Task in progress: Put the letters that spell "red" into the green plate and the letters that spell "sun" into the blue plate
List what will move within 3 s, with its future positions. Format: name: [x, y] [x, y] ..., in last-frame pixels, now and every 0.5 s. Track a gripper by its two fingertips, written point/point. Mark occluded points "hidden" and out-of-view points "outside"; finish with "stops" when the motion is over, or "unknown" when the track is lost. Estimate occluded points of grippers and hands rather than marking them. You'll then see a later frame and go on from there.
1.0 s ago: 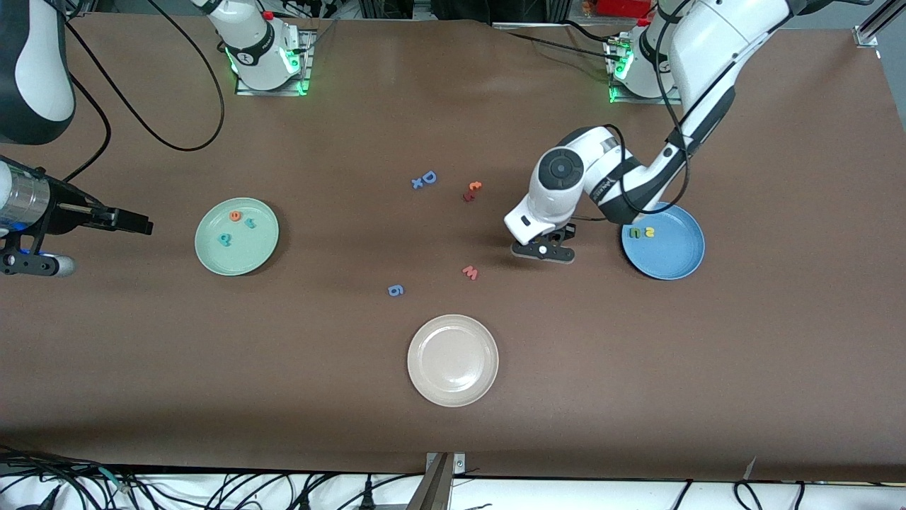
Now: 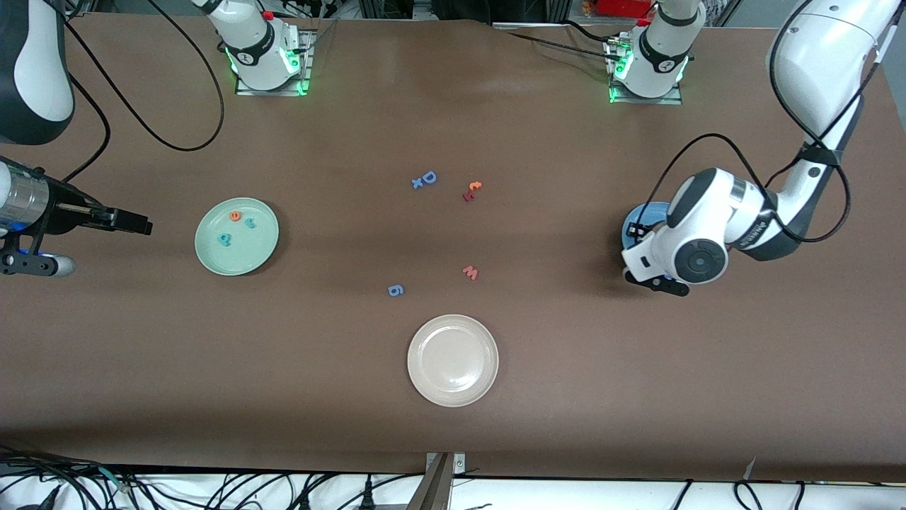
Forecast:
robot's left gripper: [646, 228]/[657, 231] [667, 229]/[685, 233] [664, 236]/[702, 245] [681, 241]/[724, 245] [731, 222]/[779, 216] [774, 182]/[829, 178] [764, 178]/[820, 175]

